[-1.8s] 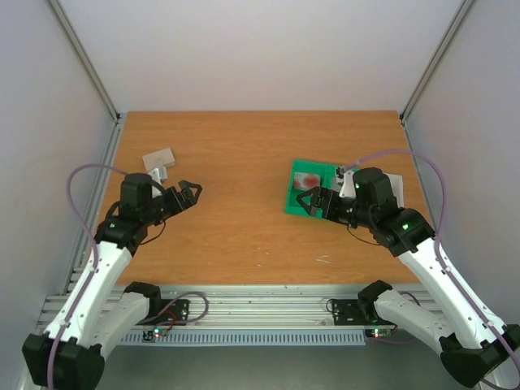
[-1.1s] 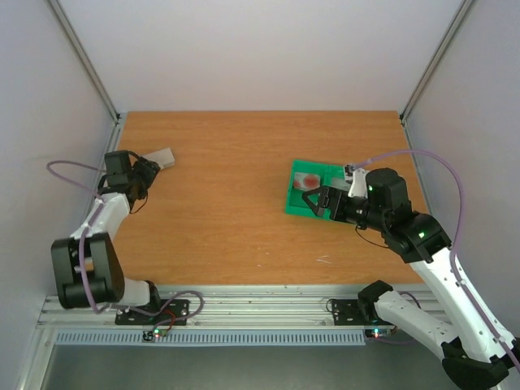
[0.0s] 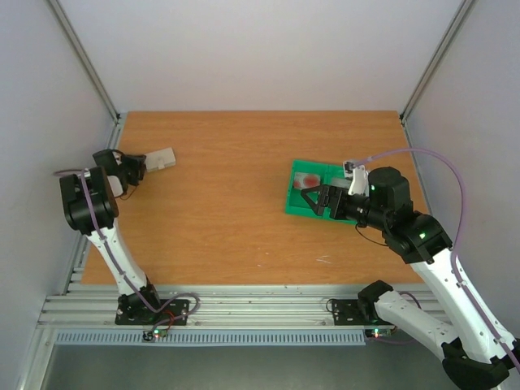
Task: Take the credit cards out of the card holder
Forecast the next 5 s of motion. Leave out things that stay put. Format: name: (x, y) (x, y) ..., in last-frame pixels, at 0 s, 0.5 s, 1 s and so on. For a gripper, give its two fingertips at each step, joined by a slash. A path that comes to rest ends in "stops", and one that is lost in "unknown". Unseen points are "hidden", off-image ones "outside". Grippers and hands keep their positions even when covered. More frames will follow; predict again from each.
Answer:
beige card holder: (160, 160) (162, 160) (164, 159) (167, 158) (169, 157) (180, 166) (201, 187) (222, 208) (234, 220) stops
robot's left gripper: (144, 163)/(145, 155) (146, 163)/(147, 157) (150, 166)/(150, 159) (154, 165)/(155, 161) (159, 164)/(159, 162) (165, 164)/(165, 164) (191, 181)/(191, 181) (219, 221)/(220, 219) (214, 206)/(225, 196) (217, 213)/(229, 207) (227, 208)/(237, 203)
robot's right gripper: (301, 200)/(326, 189) (302, 200)/(326, 189) (301, 201)/(326, 190) (301, 203)/(325, 192) (301, 202)/(325, 192) (301, 203)/(325, 192) (302, 206)/(326, 196) (302, 208)/(326, 198) (302, 210)/(327, 201) (304, 213)/(328, 203) (305, 214)/(329, 204)

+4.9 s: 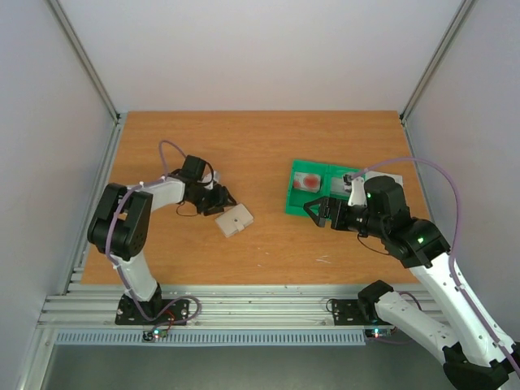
beige card holder: (235, 220) (244, 230) (269, 236) stops
robot's left gripper: (225, 209)/(236, 204) (235, 221)/(242, 218) (257, 239)/(262, 235) (248, 227)/(253, 222) (226, 221)/(234, 217) (219, 227)/(228, 224) stops
robot's right gripper: (304, 214)/(329, 204) (304, 215)/(328, 205) (295, 220)/(311, 216) (280, 236)/(291, 232) (269, 235)/(278, 232) (269, 236)/(277, 232) (271, 234)/(280, 229) (272, 234)/(278, 230) (274, 232)/(274, 232) (273, 234)/(275, 233) (269, 234)/(277, 229)

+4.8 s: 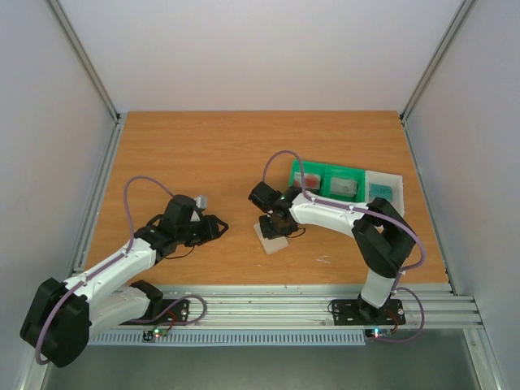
beige card holder: (271, 236) (271, 236) (274, 236) (267, 237) (258, 238) (259, 241) (260, 243) (262, 243) stops
robot's left gripper: (218, 230)/(228, 227) (219, 230)/(228, 227) (219, 230)/(228, 227) (219, 232)/(229, 228) (228, 233)/(241, 227) (231, 238)/(242, 233) (235, 241)/(244, 237) (239, 238)/(247, 235) (242, 238)/(249, 235) (241, 239)/(247, 237) (244, 242)/(247, 241)
robot's right gripper: (271, 235)/(276, 231) (270, 236)/(278, 230) (277, 232)/(278, 231) (275, 229)/(275, 228) (263, 230)/(264, 229) (273, 234)/(274, 233) (293, 244)/(294, 243) (299, 247)/(304, 244) (279, 230)/(283, 228) (271, 246)/(274, 244) (274, 250)/(278, 248)

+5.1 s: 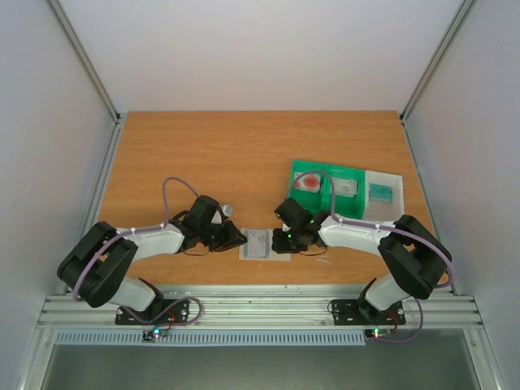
robot's right gripper: (273, 249)/(278, 247) (268, 244)/(272, 242) (265, 242)/(269, 241) (263, 242)/(266, 241) stops

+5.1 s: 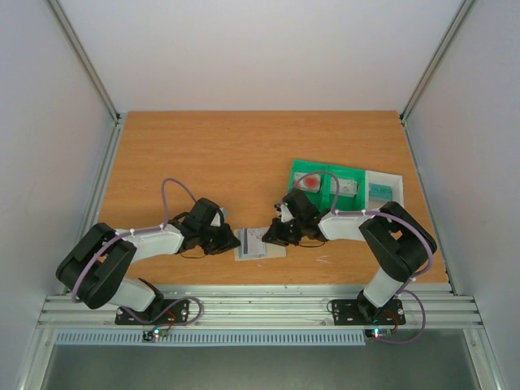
white patterned credit card: (257, 241) (261, 240) (268, 238) (270, 234) (265, 225) (260, 216) (262, 226) (263, 233) (265, 232) (267, 230) (269, 227)
robot's left gripper: (238, 245)/(240, 244) (238, 244)/(240, 243) (235, 243)/(241, 240) (236, 233)/(250, 226) (249, 223)/(255, 217) (254, 214)/(254, 214) (256, 223)/(256, 223) (257, 231)/(257, 231) (258, 231)/(258, 231) (258, 231)/(258, 231) (254, 229)/(259, 228)
robot's right gripper: (263, 241)/(264, 240) (270, 238)/(270, 238) (275, 237)/(275, 237) (276, 232)/(276, 232) (269, 215)/(269, 215) (268, 217)/(269, 217) (276, 213)/(281, 209) (273, 222)/(278, 216) (273, 225)/(276, 220) (274, 225)/(275, 224) (276, 222)/(276, 222)

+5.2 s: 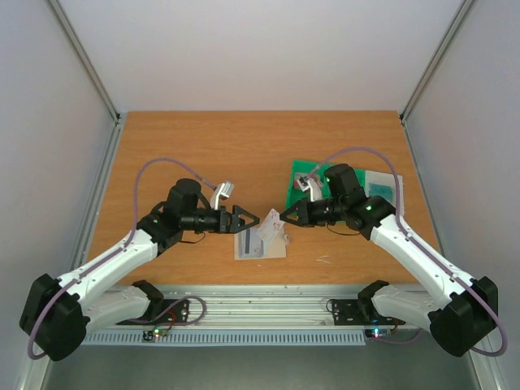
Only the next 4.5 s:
white patterned credit card: (271, 226) (299, 207) (332, 179) (348, 171) (346, 168) (345, 170) (343, 176) (342, 180) (342, 181) (343, 185)
robot's left gripper: (246, 222)/(259, 222) (229, 221)/(249, 223) (225, 224)/(246, 228) (223, 225)/(245, 229) (223, 228)/(244, 232) (222, 228)/(243, 231) (219, 230)/(241, 234) stops
robot's right gripper: (281, 218)/(281, 218) (308, 200)/(308, 200) (340, 172)/(340, 172) (356, 164)/(356, 164) (353, 167)/(353, 167) (352, 168)/(352, 168) (350, 174)/(350, 174) (346, 177)/(346, 177) (346, 180)/(348, 180) (350, 181)/(355, 182)

